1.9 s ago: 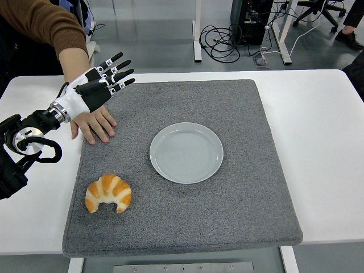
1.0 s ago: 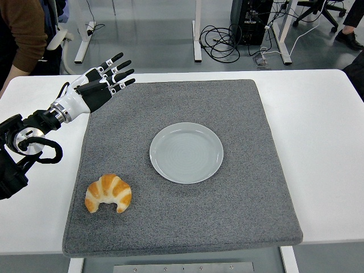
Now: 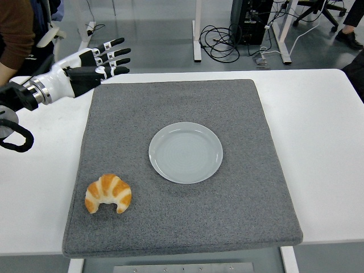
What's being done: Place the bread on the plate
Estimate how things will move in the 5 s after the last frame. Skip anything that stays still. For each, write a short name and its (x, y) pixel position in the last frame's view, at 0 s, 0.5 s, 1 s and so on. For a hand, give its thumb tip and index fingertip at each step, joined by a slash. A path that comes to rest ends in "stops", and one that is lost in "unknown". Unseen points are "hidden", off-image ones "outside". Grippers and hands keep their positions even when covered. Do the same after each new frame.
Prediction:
croissant bread: (108, 193) (108, 193) (108, 193) (108, 193) (108, 193) (108, 193) (108, 193) (108, 193) (108, 193) (107, 192) (103, 185)
white and black robot hand: (129, 71)/(125, 39) (118, 76)/(123, 29) (102, 137)/(127, 80) (89, 169)/(123, 115) (88, 194)/(128, 143) (92, 204)/(130, 155) (99, 207)/(134, 157) (105, 212)/(137, 163) (114, 208)/(138, 172) (114, 199)/(131, 181) (111, 191)/(126, 177)

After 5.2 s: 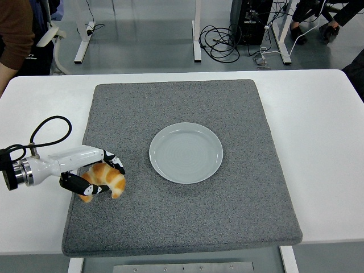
croissant bread: (102, 181) (59, 127) (59, 72) (107, 60) (159, 75) (182, 113) (185, 129) (188, 141) (184, 143) stops
white and black robot hand: (109, 188)/(125, 173) (68, 134)/(84, 117) (69, 81)/(87, 64) (115, 69)/(133, 54) (167, 83)/(183, 69) (189, 121)/(205, 109) (192, 136)/(206, 124) (195, 148)/(209, 136) (190, 150)/(204, 138) (188, 151)/(201, 139) (188, 148)/(202, 135)

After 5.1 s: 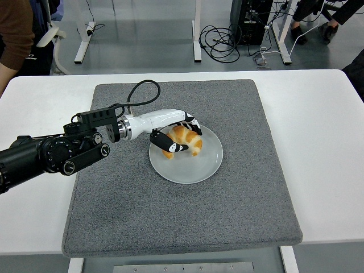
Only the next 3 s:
white and black robot hand: (188, 147)/(202, 134) (187, 148)/(206, 124) (187, 136)/(205, 102) (181, 98)/(189, 56) (152, 58)/(147, 20) (127, 46)/(119, 14) (118, 61)/(111, 29)

